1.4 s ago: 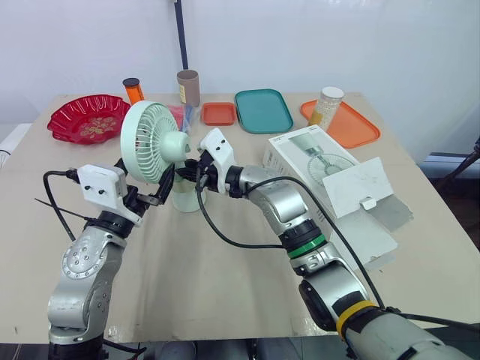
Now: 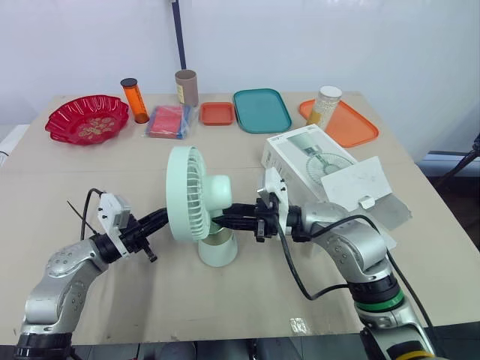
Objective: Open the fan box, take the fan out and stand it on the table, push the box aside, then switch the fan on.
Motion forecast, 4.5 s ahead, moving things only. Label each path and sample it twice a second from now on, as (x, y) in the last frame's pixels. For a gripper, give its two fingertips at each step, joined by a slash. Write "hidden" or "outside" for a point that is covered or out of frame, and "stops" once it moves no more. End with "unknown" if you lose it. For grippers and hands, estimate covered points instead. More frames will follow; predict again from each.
mint green desk fan: (200, 203) (199, 209) (203, 209) (203, 210) (203, 210) (204, 208) (204, 193) (190, 168) (187, 166) (191, 166)
left gripper: (179, 207)/(181, 210) (196, 231)/(197, 235) (203, 233)/(205, 237) (204, 234)/(205, 238) (204, 233)/(205, 237) (198, 231)/(199, 235) (168, 219)/(173, 225) (151, 224)/(167, 240) (151, 224)/(167, 241) (157, 219)/(174, 236)
right gripper: (211, 220)/(215, 210) (211, 224)/(215, 214) (214, 226)/(218, 215) (215, 226)/(218, 215) (215, 226)/(218, 215) (215, 224)/(219, 213) (214, 211)/(219, 201) (202, 189)/(208, 179) (199, 191)/(209, 177) (224, 209)/(238, 179)

